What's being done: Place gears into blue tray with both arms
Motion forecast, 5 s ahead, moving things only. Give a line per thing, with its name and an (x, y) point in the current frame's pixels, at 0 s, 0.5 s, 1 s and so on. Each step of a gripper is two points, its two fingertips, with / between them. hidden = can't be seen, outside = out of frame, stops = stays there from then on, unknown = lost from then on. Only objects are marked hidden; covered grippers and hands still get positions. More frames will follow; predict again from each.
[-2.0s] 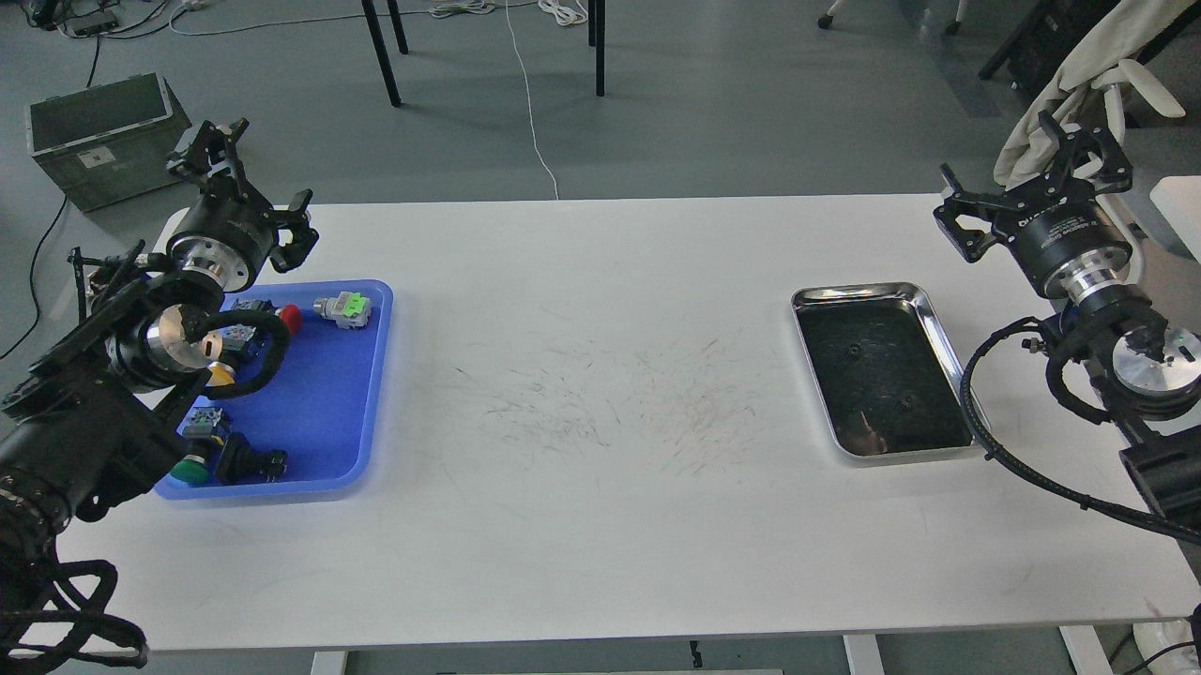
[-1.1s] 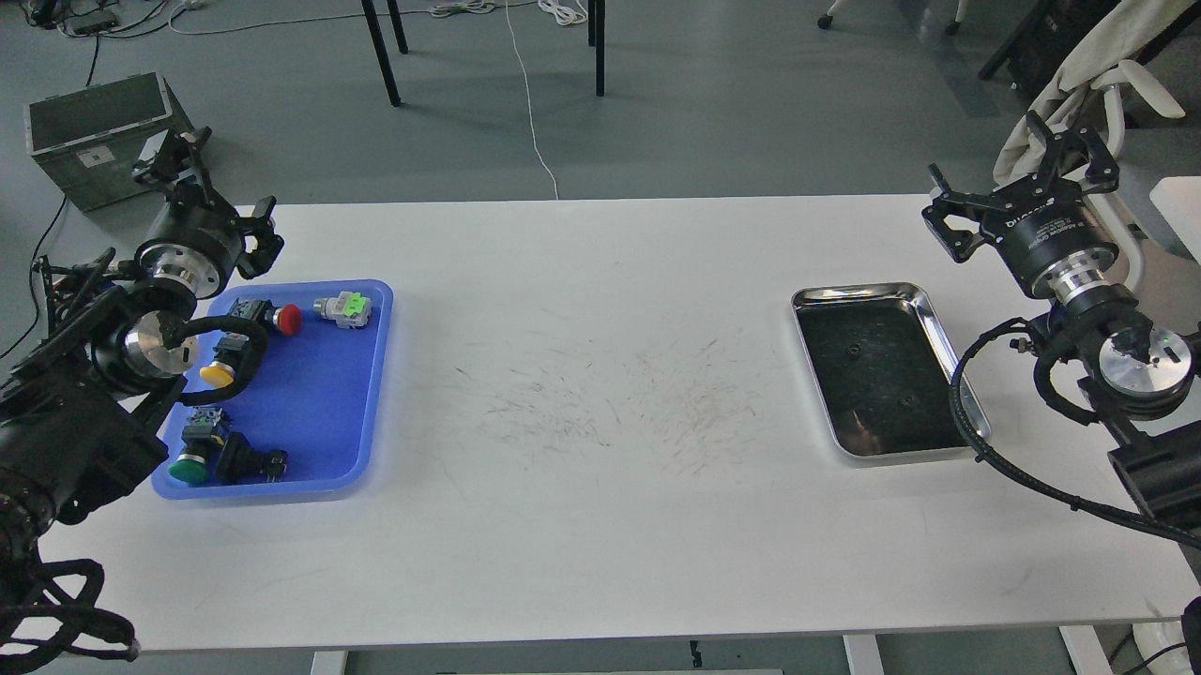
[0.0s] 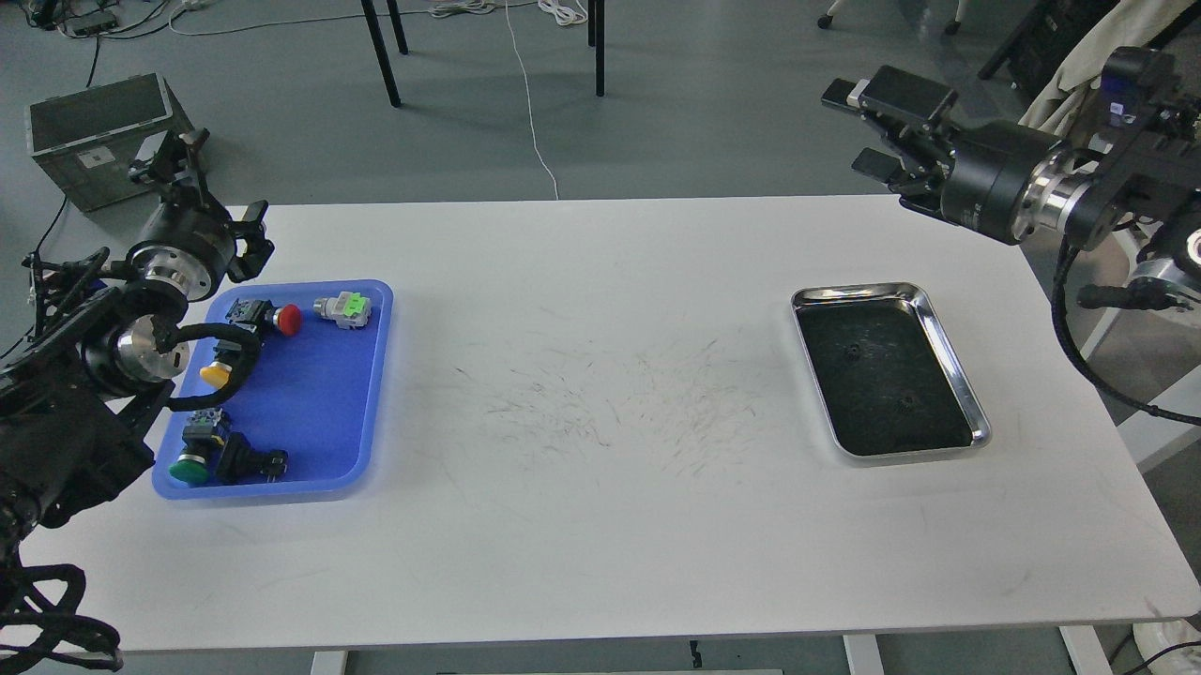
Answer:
small black gear: (854, 352) (854, 352) (854, 352) (854, 352) (853, 353) (841, 354) (818, 284) (726, 289) (586, 348) (575, 383) (566, 417)
robot's right gripper: (833, 96)/(861, 157) (861, 263)/(932, 259) (849, 331)/(917, 324) (829, 352)/(894, 346) (830, 350)/(867, 345) (842, 350)/(849, 349) (830, 280)/(831, 280) (661, 245)/(663, 245) (583, 333)/(584, 333) (542, 436)/(543, 436) (549, 424)/(565, 422)

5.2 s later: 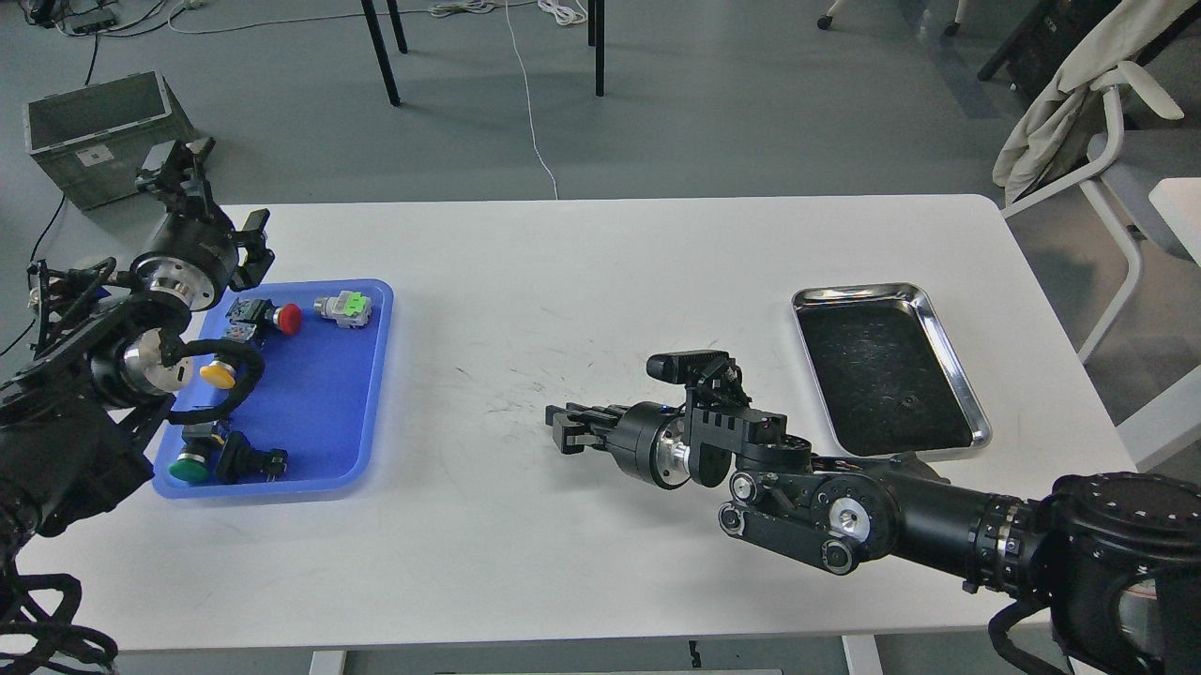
small black gear: (563, 429) (563, 429) (563, 429) (563, 429) (563, 429) (563, 429) (563, 429) (563, 429) (527, 376) (394, 307) (271, 348)
robot's left gripper: (210, 145)/(263, 208) (210, 141)/(263, 205) (224, 67)/(269, 143) (447, 118)/(424, 169) (562, 368)/(507, 326) (594, 438)/(544, 389) (589, 446)/(553, 413) (575, 433)/(573, 431) (558, 411)/(556, 409) (360, 264)/(357, 264) (273, 340)/(269, 341)
robot's right gripper: (539, 418)/(581, 412) (539, 294)/(588, 318) (630, 124)/(623, 199) (931, 103)/(865, 168) (1032, 163)/(951, 209) (1016, 169)/(937, 214) stops

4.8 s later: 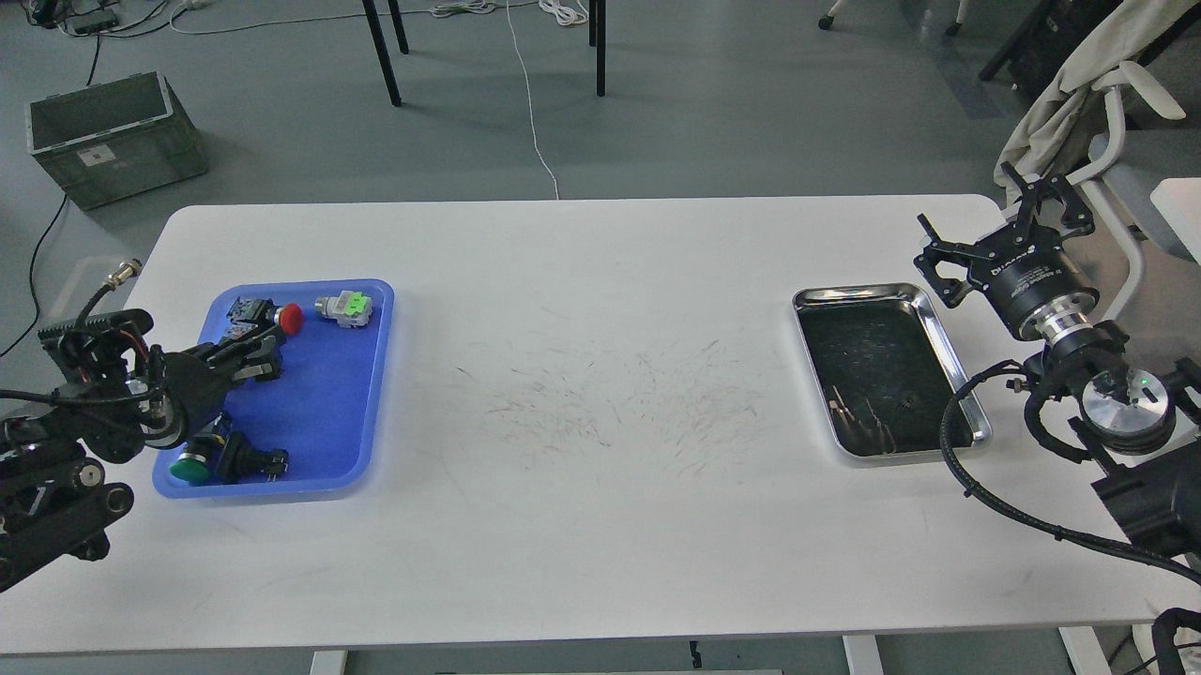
small black gear: (274, 337) (277, 356) (287, 368) stops
robot's left gripper: (277, 332)/(273, 333) (287, 350)/(283, 351) (296, 356)/(287, 357) (317, 353)/(271, 361) (301, 212)/(249, 246) (274, 46)/(305, 126) (279, 128)/(331, 197) (293, 160)/(339, 227) stops
robot's right gripper: (1008, 170)/(930, 216) (1016, 171)/(938, 218) (1018, 173)/(939, 219) (1019, 172)/(941, 219) (1016, 167)/(937, 214) (1014, 113)/(930, 165) (996, 36)/(913, 110) (857, 113)/(876, 180) (850, 258)/(914, 267) (895, 357)/(967, 344) (887, 377)/(956, 373)

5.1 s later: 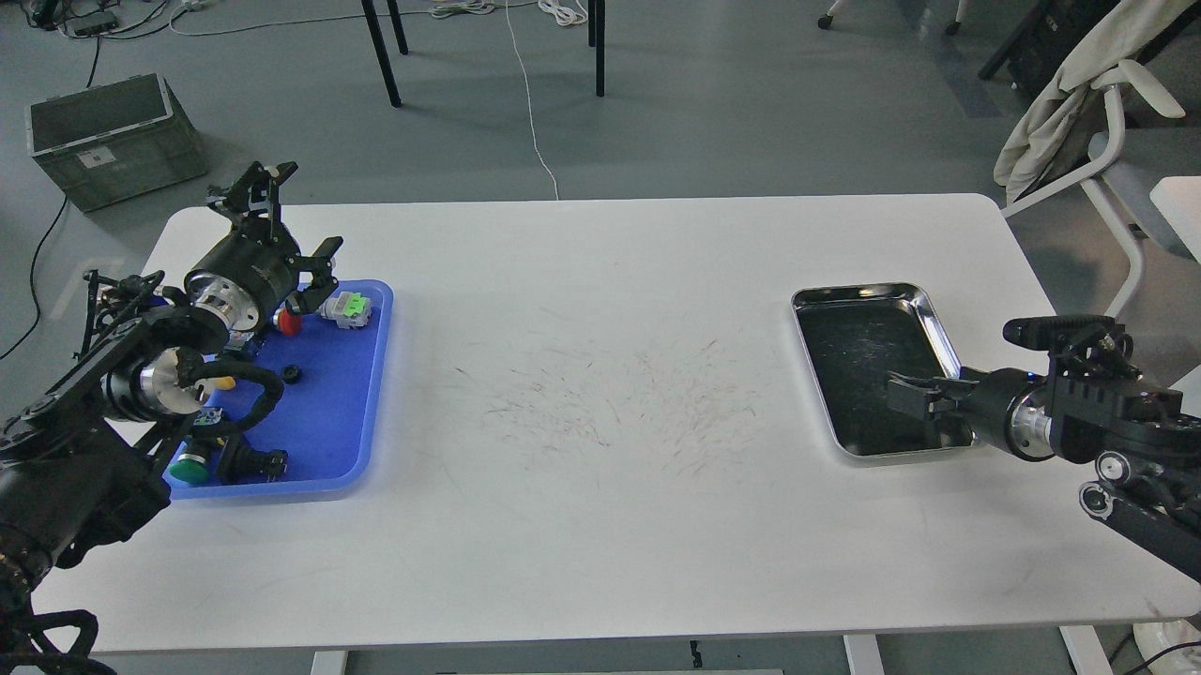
small black gear: (908, 399) (903, 404) (897, 409) (769, 378) (631, 345) (535, 376) (534, 413) (533, 451) stops
robot's left gripper: (294, 169)/(338, 235) (296, 168)/(340, 235) (291, 168)/(336, 235) (291, 167)/(336, 233) (291, 160)/(336, 227) (291, 153)/(337, 220) (290, 153)/(335, 221) (289, 152)/(335, 220) (281, 150)/(327, 218) (269, 133)/(313, 204) (356, 79)/(361, 158)
robot's right gripper: (891, 382)/(959, 378) (885, 395)/(940, 391) (901, 398)/(909, 397) (896, 314)/(898, 314) (757, 158)/(757, 158) (545, 368)/(546, 368) (561, 408)/(562, 408) (531, 439)/(537, 440) (507, 426)/(567, 430) (557, 226)/(596, 275) (863, 92)/(818, 171)

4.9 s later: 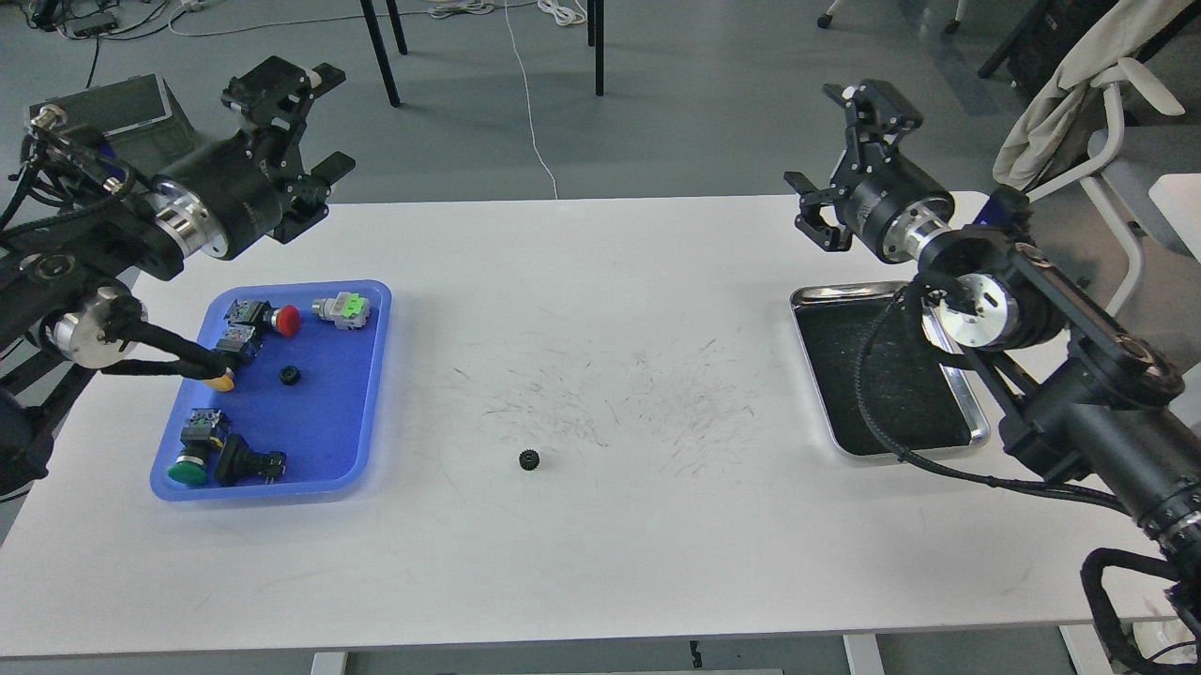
small black gear: (531, 458) (531, 458) (531, 458) (531, 458) (525, 438) (494, 339) (406, 253) (359, 325) (313, 396) (308, 409) (308, 409)
robot's left gripper: (335, 72)/(348, 154) (479, 193)/(416, 209) (583, 395)/(521, 351) (569, 458)/(514, 414) (546, 463)/(522, 443) (531, 445)/(528, 443) (377, 238)/(372, 236) (300, 379)/(295, 378) (310, 397)/(303, 396) (330, 398)/(259, 390) (313, 203)/(252, 229)
robot's right gripper: (829, 89)/(790, 169) (1001, 131)/(930, 196) (995, 136)/(926, 201) (989, 152)/(921, 216) (988, 158)/(921, 221) (987, 158)/(920, 221) (987, 153)/(919, 216) (988, 151)/(919, 214) (994, 146)/(925, 209) stops

